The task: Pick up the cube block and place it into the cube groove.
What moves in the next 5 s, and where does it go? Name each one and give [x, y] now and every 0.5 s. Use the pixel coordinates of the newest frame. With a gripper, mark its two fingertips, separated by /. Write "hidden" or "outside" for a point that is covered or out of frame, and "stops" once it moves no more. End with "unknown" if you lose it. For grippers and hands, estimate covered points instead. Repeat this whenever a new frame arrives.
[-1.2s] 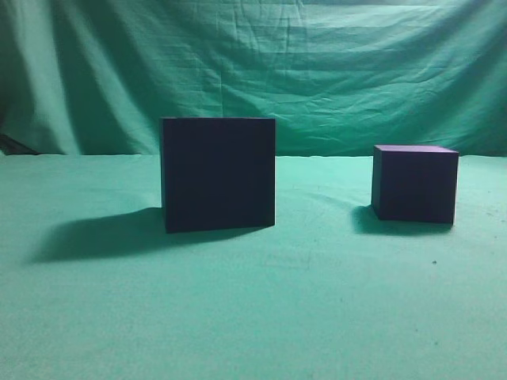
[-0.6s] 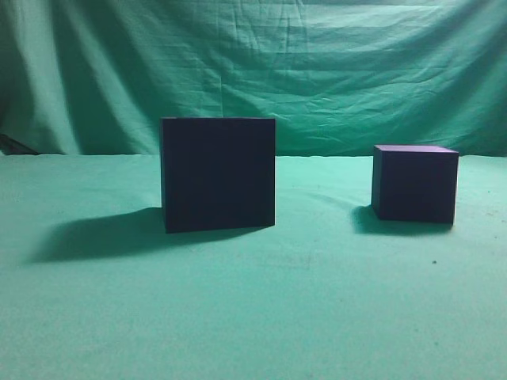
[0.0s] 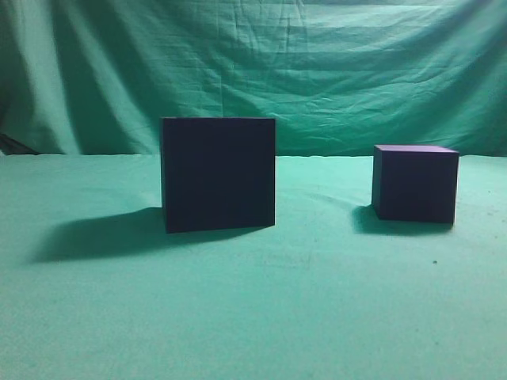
small purple cube: [415, 183] [415, 183] [415, 183] [415, 183] [414, 173] [412, 155] [308, 64] [215, 54] [213, 83] [231, 94] hidden
large dark box with groove: [218, 174] [218, 174] [218, 174] [218, 174] [218, 174] [218, 174] [218, 174] [218, 174] [219, 174] [229, 175] [235, 176]
robot gripper: outside outside outside [407, 102]/[469, 105] [397, 114]/[462, 115] [379, 136]/[450, 131] [269, 55]/[345, 48] [175, 41]/[253, 39] [173, 74]/[249, 74] [190, 89]/[267, 85] [186, 59]/[278, 60]

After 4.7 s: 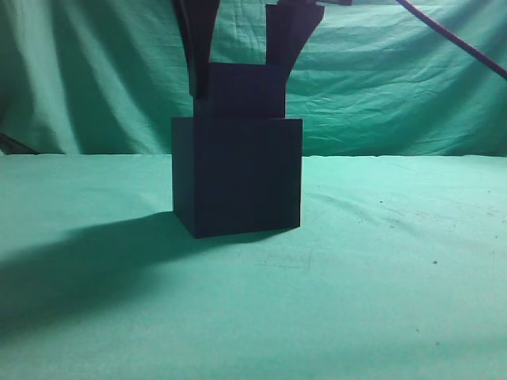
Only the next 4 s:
robot gripper: [199, 97]/[276, 91] [177, 31]/[280, 38] outside outside outside outside outside outside outside

